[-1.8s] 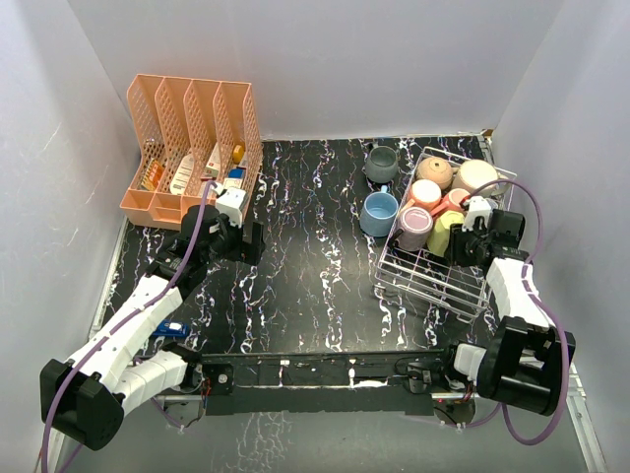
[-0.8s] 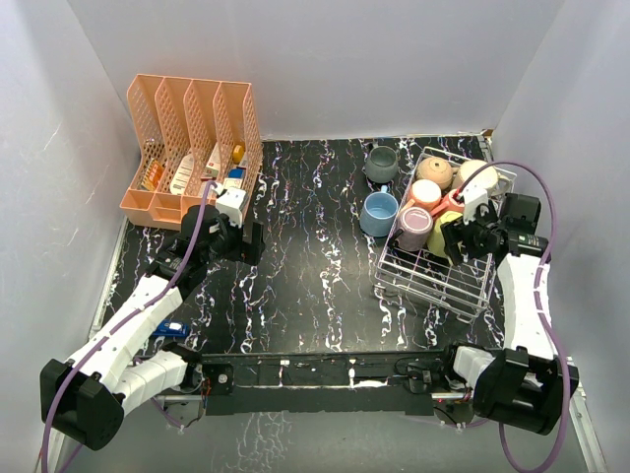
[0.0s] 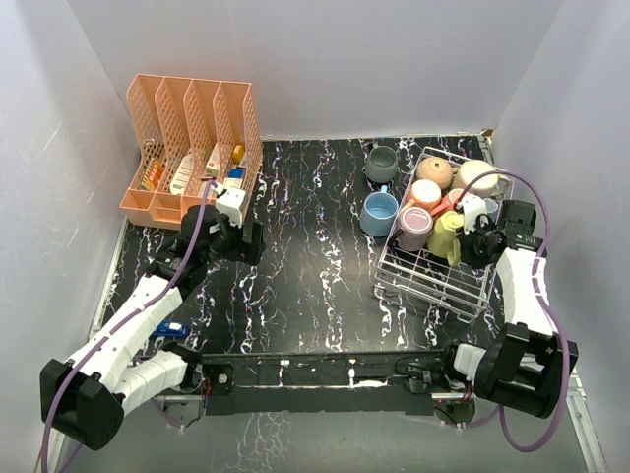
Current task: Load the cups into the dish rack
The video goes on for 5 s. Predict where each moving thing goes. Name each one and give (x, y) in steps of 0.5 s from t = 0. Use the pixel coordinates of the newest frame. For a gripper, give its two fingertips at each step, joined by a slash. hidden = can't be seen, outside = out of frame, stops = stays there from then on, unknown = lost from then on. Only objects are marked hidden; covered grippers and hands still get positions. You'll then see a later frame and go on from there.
robot's left gripper: (232, 233)/(265, 245) (232, 234)/(265, 245) (233, 234)/(265, 245) (233, 234)/(265, 245) (233, 234)/(265, 245) (233, 234)/(265, 245) (233, 234)/(265, 245) (263, 241)/(288, 241) (303, 234)/(330, 229) (336, 211)/(364, 209) (351, 204)/(370, 204)
robot's right gripper: (461, 258)/(464, 257) (449, 257)/(452, 256) (433, 252)/(436, 251) (431, 246)/(434, 244) (431, 244)/(434, 242) (430, 228)/(433, 226) (415, 220)/(418, 218) (401, 211)/(406, 203) (399, 226)/(408, 213) (404, 221)/(417, 208) (406, 220)/(419, 208)

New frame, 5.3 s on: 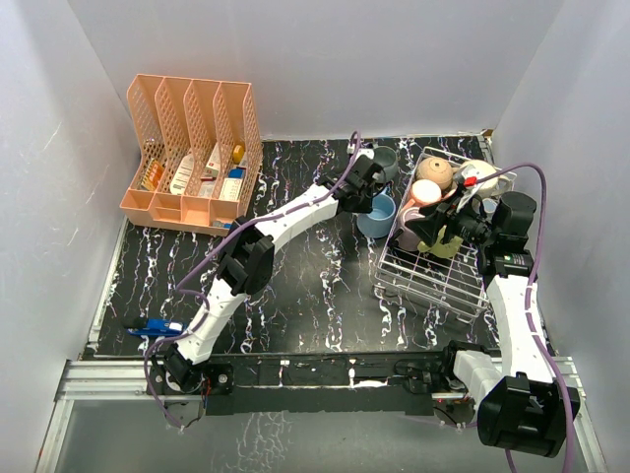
light blue mug: (376, 215) (353, 231) (324, 251) (300, 281) (294, 297) (294, 299) (294, 299) (294, 299) (294, 299) (294, 299) (301, 287)
robot's left gripper: (355, 207)/(362, 207) (343, 214)/(346, 215) (308, 235)/(311, 236) (287, 263)/(289, 265) (289, 276)/(290, 278) (288, 276)/(290, 278) (285, 268)/(292, 280) (274, 261)/(291, 278) (267, 279)/(284, 289) (273, 288)/(280, 291) (277, 287)/(279, 288)

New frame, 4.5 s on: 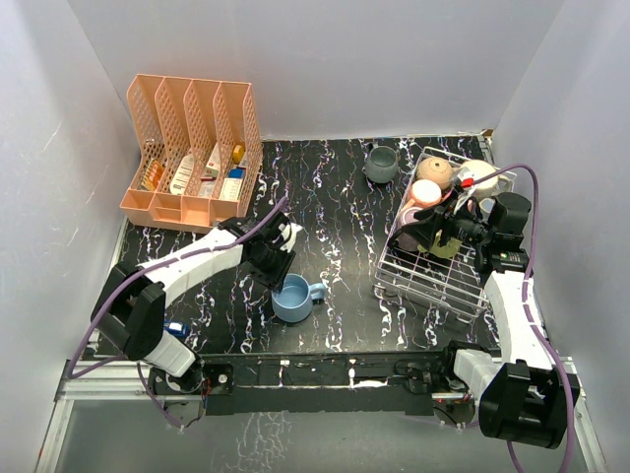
light blue mug: (294, 299) (302, 287) (309, 275) (316, 252) (322, 216) (333, 189) (346, 195) (352, 200) (355, 206) (367, 201) (397, 184)
robot's left gripper: (273, 288)/(280, 291) (277, 287)/(279, 288) (291, 265)/(293, 266) (297, 244)/(298, 246) (302, 202)/(303, 203) (311, 169)/(313, 171) (328, 179)/(330, 181) (336, 185)/(338, 188) (336, 186)/(344, 198) (303, 206)/(323, 234) (262, 204)/(288, 215)
robot's right gripper: (402, 225)/(413, 214) (402, 225)/(414, 214) (399, 230)/(410, 217) (397, 232)/(402, 217) (377, 233)/(377, 228) (367, 213)/(368, 224) (366, 202)/(364, 221) (362, 209)/(362, 224) (362, 222)/(362, 227) (375, 217)/(375, 221) (404, 205)/(406, 204)

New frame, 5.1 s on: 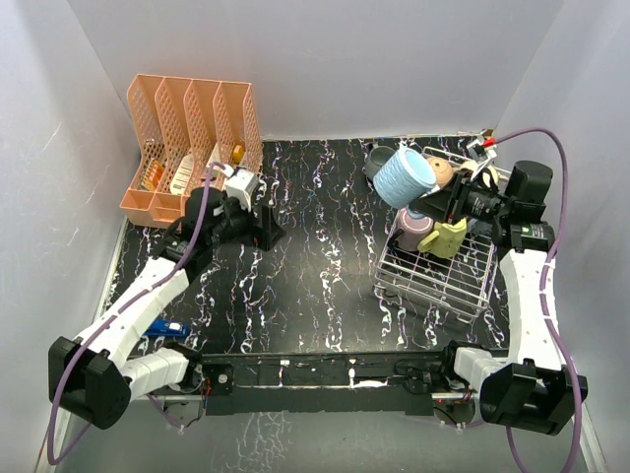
light blue mug: (405, 179) (424, 194) (429, 215) (422, 240) (417, 252) (413, 259) stops
robot's left gripper: (259, 221)/(285, 231) (249, 230)/(275, 243) stops
robot's right gripper: (410, 202)/(413, 201) (433, 214)/(437, 211) (440, 232)/(445, 228) (436, 254)/(440, 250) (433, 266)/(436, 261) (428, 272)/(430, 267) (424, 276)/(430, 262) (429, 267)/(439, 242) (426, 238)/(439, 207) (378, 201)/(390, 174) (356, 179)/(376, 160)

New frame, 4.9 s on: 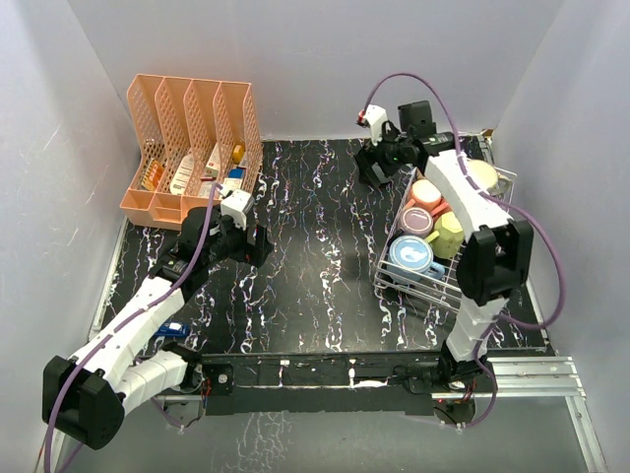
dark grey-green mug: (381, 164) (381, 164) (381, 165) (378, 174) (360, 195) (337, 243) (341, 287) (340, 297) stops
robot's left gripper: (245, 233)/(273, 246) (245, 234)/(272, 247) (245, 235)/(272, 248) (244, 234)/(271, 247) (236, 228)/(265, 241) (221, 222)/(253, 234) (217, 220)/(250, 231) (214, 220)/(248, 230) (212, 219)/(246, 229) (206, 218)/(241, 226) (178, 230)/(215, 233)
robot's right gripper: (359, 180)/(377, 161) (357, 176)/(377, 163) (362, 176)/(375, 168) (365, 179)/(368, 177) (352, 199)/(354, 197) (342, 268)/(342, 264) (353, 305)/(351, 302) (351, 317)/(349, 314) (349, 309)/(338, 295) (340, 304)/(326, 284) (311, 303)/(304, 281)

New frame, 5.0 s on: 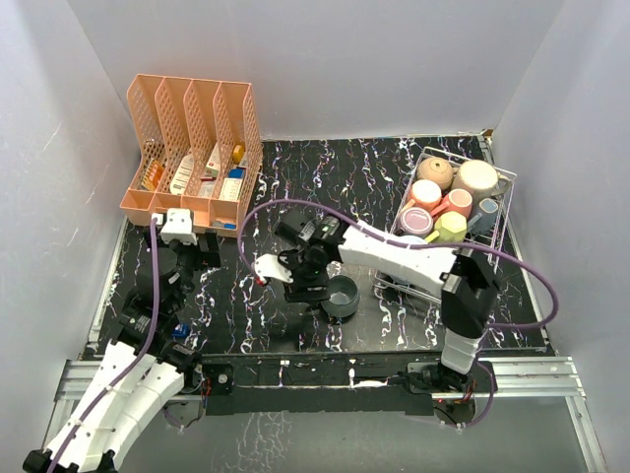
dark grey-green mug: (340, 298) (340, 298) (340, 297) (331, 285) (317, 260) (322, 242) (328, 229) (331, 234) (334, 239) stops
robot's left gripper: (176, 231)/(214, 233) (162, 235)/(201, 233) (162, 236)/(201, 234) (165, 235)/(204, 234) (207, 244)/(236, 243) (252, 265)/(270, 257) (264, 268)/(275, 257) (284, 273)/(311, 275) (296, 248)/(329, 249) (306, 241)/(330, 241) (317, 231)/(330, 231)
robot's right gripper: (311, 304)/(305, 282) (316, 306)/(312, 286) (318, 299)/(318, 292) (307, 292)/(307, 286) (309, 239)/(311, 235) (318, 235)/(321, 232) (321, 219)/(323, 217) (317, 214)/(320, 213) (319, 217)/(321, 219) (321, 217)/(323, 219) (324, 210)/(325, 212)

